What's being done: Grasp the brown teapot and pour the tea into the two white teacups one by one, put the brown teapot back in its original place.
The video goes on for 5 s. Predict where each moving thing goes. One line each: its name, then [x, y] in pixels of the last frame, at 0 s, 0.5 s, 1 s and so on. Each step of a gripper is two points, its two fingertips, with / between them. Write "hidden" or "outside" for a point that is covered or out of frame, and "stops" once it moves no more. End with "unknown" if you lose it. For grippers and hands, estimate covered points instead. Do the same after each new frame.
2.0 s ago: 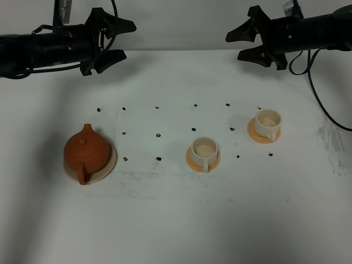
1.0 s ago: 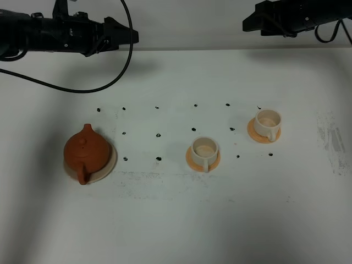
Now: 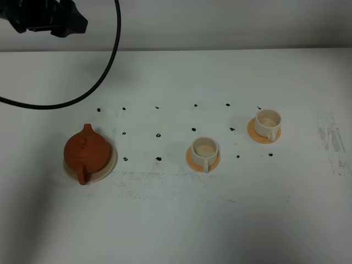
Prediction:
left gripper: [87, 21]/[85, 30] [68, 33]/[66, 43] [61, 55]/[59, 65] [58, 83]/[56, 94] [82, 96]/[79, 107] [86, 87]/[83, 98] [84, 76]/[82, 87] [84, 71]/[82, 83] [84, 73]/[82, 85] [85, 83]/[82, 94] [77, 93]/[74, 104]

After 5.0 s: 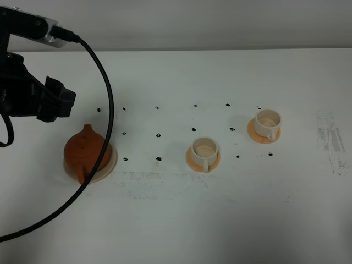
left gripper: [76, 94]/[73, 105] [90, 110]/[85, 130] [90, 115]/[82, 135] [90, 156]/[77, 182] [93, 185]/[86, 203] [105, 189]/[100, 203] [111, 188]/[108, 202] [83, 167]/[84, 188] [80, 157]/[76, 179] [82, 166]/[75, 185] [85, 165]/[75, 186]

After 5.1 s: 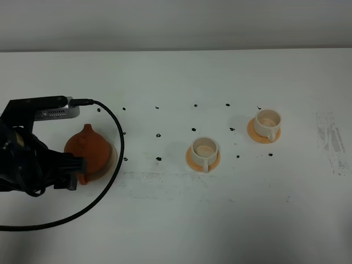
left gripper: [85, 164]/[75, 186] [98, 148]/[87, 172] [106, 146]/[94, 169] [112, 154]/[99, 176] [113, 154]/[99, 177] [114, 154]/[99, 176] [115, 154]/[99, 175] [116, 153]/[96, 174] [115, 153]/[94, 174] [115, 155]/[91, 174] [112, 154]/[83, 173]

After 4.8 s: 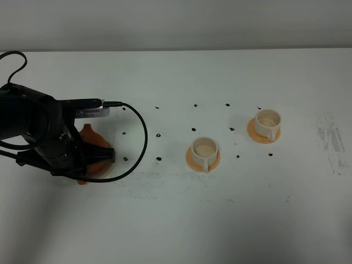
brown teapot: [86, 153] [87, 146] [94, 130] [118, 107] [149, 100] [171, 109] [173, 111] [173, 116] [174, 114] [181, 117] [180, 117]
left gripper: [113, 155]/[84, 173] [111, 153]/[80, 170] [111, 152]/[80, 158] [114, 136]/[97, 129] [132, 122]/[123, 115] [147, 119]/[143, 112] [149, 116]/[148, 109] [150, 117]/[150, 110] [151, 112]/[153, 106] [158, 111]/[161, 105] [159, 107]/[163, 102]

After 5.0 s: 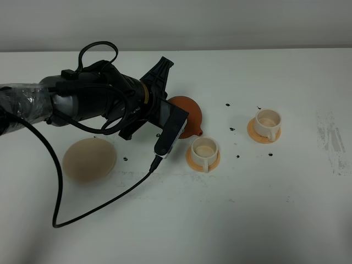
brown teapot: [180, 117] [186, 114] [186, 116] [189, 113] [192, 111] [194, 111] [194, 111] [194, 113] [195, 113] stops
left gripper: [159, 107]/[163, 102] [166, 103]/[171, 98] [167, 103]/[172, 98] [169, 101]/[174, 95] [173, 98]/[178, 93] [175, 97]/[181, 92] [176, 97]/[181, 92] [176, 98]/[182, 94] [179, 98]/[184, 94] [181, 98]/[187, 93] [182, 97]/[188, 93]

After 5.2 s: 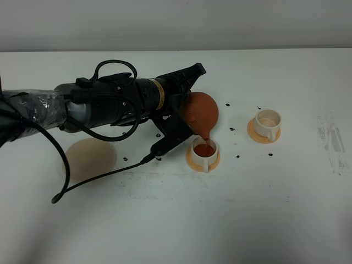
brown teapot: [198, 113] [198, 112] [199, 113] [198, 113] [198, 111] [198, 108] [186, 102] [174, 134] [164, 163] [158, 176] [159, 170]
left gripper: [182, 97]/[188, 93] [182, 97]/[188, 93] [183, 97]/[189, 93] [183, 97]/[189, 93] [181, 96]/[187, 91] [179, 95]/[185, 90] [162, 98]/[164, 92] [149, 142]/[148, 134] [141, 175]/[138, 169] [137, 190]/[133, 183] [139, 185]/[134, 178]

